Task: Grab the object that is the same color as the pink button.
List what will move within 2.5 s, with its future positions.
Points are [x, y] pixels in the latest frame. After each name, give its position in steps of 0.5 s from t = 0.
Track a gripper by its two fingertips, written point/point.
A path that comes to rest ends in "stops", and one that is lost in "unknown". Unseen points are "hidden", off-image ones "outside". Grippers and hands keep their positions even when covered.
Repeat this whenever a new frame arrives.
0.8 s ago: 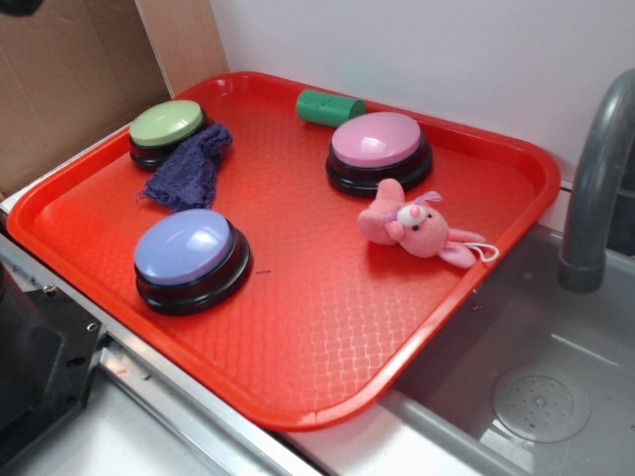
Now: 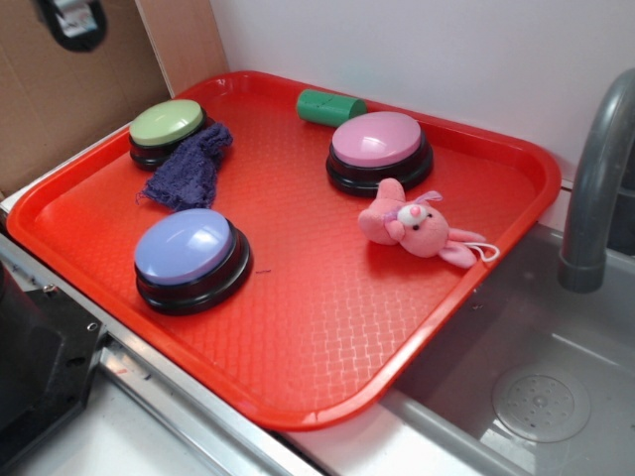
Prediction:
robot's right gripper: [75, 16]/[101, 48] [278, 80]/[265, 130] [414, 164]/[369, 214] [441, 209]/[387, 256] [424, 225]/[390, 253] [397, 201]/[373, 228]

